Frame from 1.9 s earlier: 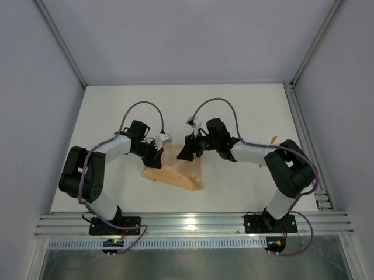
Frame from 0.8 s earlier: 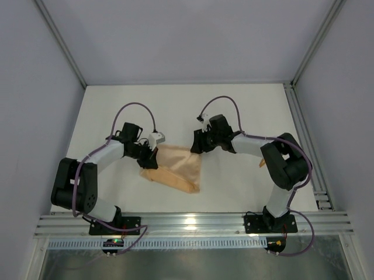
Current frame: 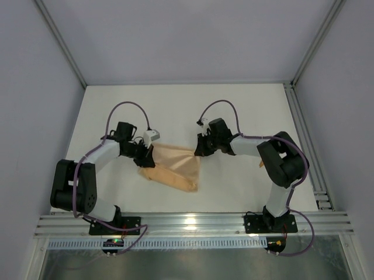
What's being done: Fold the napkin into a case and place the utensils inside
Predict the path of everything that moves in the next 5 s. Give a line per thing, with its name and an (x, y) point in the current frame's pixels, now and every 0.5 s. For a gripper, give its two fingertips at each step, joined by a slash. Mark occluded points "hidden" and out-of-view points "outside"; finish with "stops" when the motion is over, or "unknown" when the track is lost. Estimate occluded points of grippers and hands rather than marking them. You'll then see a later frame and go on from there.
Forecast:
peach cloth napkin: (174, 166) (171, 163) (169, 160) (169, 161) (169, 161) (169, 161) (169, 161) (167, 160) (168, 158) stops
robot's left gripper: (155, 166)/(155, 166) (149, 168)/(149, 168) (150, 165)/(150, 165) (150, 163)/(150, 163) (151, 163)/(151, 163) (150, 160)/(150, 160) (152, 158)/(152, 158) (149, 156)/(149, 156) (147, 160)/(147, 160) (140, 151)/(146, 153) (136, 158)/(138, 159)
robot's right gripper: (195, 154)/(195, 154) (194, 154)/(194, 154) (192, 155)/(196, 153) (191, 156)/(199, 150) (185, 171)/(195, 165) (185, 173)/(193, 166) (184, 174)/(191, 168) (185, 174)/(185, 174) (186, 169)/(186, 169) stops

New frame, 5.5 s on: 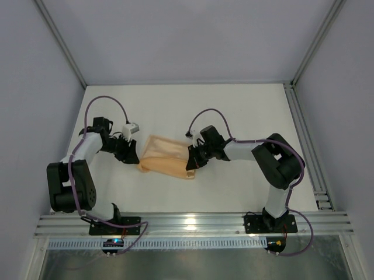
robot's left gripper: (135, 159)/(139, 162) (141, 159)/(141, 159) (144, 155)/(144, 155) (144, 155)/(144, 155) (145, 153)/(145, 153) (146, 152)/(146, 152) (146, 154)/(146, 154) (146, 153)/(146, 153) (142, 146)/(144, 147) (146, 158)/(146, 158) (148, 157)/(148, 157)
robot's right gripper: (187, 169)/(187, 169) (187, 168)/(187, 168) (185, 169)/(188, 167) (184, 156)/(192, 151) (163, 150)/(167, 148) (159, 156)/(162, 155) (161, 156)/(164, 155) (167, 169)/(168, 169) stops

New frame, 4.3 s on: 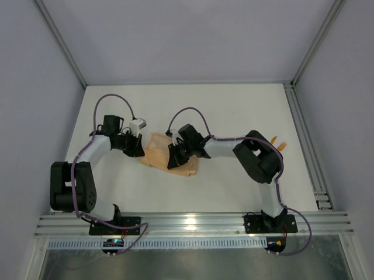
robot's left gripper: (145, 154)/(145, 154) (147, 159)/(147, 159) (148, 157)/(148, 157) (149, 157)/(149, 157) (148, 154)/(149, 155) (148, 154)/(149, 154) (148, 154)/(149, 154) (147, 152)/(149, 153) (144, 147)/(149, 149) (146, 151)/(147, 151) (150, 148)/(150, 148)
robot's right gripper: (168, 168)/(169, 168) (168, 168)/(168, 168) (161, 156)/(164, 155) (156, 144)/(160, 143) (155, 147)/(157, 147) (156, 144)/(159, 143) (156, 145)/(160, 144) (155, 148)/(156, 148) (155, 149)/(155, 149) stops

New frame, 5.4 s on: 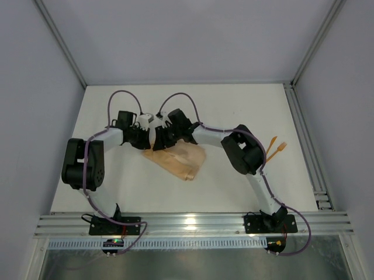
robot's left gripper: (150, 147)/(150, 147) (150, 147)/(150, 147) (150, 147)/(151, 147) (149, 141)/(153, 143) (158, 151)/(160, 151) (159, 149)/(160, 149) (159, 148)/(160, 149) (159, 148)/(160, 149) (160, 145)/(161, 146) stops
robot's right gripper: (154, 150)/(158, 148) (165, 152)/(166, 151) (171, 162)/(172, 162) (171, 161)/(171, 161) (172, 161)/(172, 161) (176, 138)/(185, 135) (182, 140)/(189, 138) (182, 143)/(183, 143) (174, 147)/(174, 147) (178, 154)/(184, 152) (171, 150)/(178, 146)

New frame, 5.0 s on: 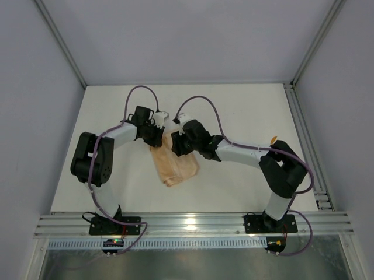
peach cloth napkin: (174, 158) (174, 158) (176, 155) (178, 152) (178, 151) (177, 153) stops
robot's left gripper: (160, 145)/(161, 146) (160, 145)/(162, 146) (159, 147)/(163, 149) (146, 138)/(153, 141) (152, 145)/(152, 145) (148, 159)/(148, 159) (143, 162)/(148, 166) (148, 157)/(152, 161) (152, 155)/(153, 156) (154, 153)/(155, 153) (155, 153)/(155, 153)
robot's right gripper: (173, 149)/(180, 146) (167, 165)/(168, 164) (173, 164)/(174, 164) (178, 161)/(178, 161) (179, 160)/(179, 159) (181, 161)/(181, 161) (185, 162)/(185, 162) (185, 162)/(185, 162) (185, 162)/(185, 162) (185, 158)/(187, 156) (188, 171)/(188, 170)

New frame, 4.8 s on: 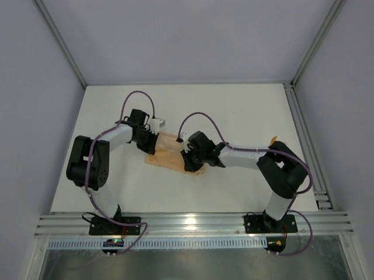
peach cloth napkin: (176, 155) (176, 155) (177, 154) (178, 154) (178, 155) (178, 157) (178, 160) (179, 163) stops
robot's left gripper: (154, 153)/(155, 153) (155, 153)/(155, 153) (155, 153)/(155, 153) (155, 153)/(155, 153) (155, 152)/(160, 154) (150, 140)/(156, 141) (153, 138)/(162, 142) (156, 148)/(156, 148) (149, 151)/(154, 155) (155, 161)/(159, 166) (157, 167)/(157, 167)
robot's right gripper: (186, 169)/(186, 169) (192, 173)/(192, 173) (207, 174)/(209, 174) (185, 149)/(191, 146) (174, 158)/(176, 157) (174, 161)/(175, 161) (174, 165)/(175, 164) (176, 167)/(176, 166) stops

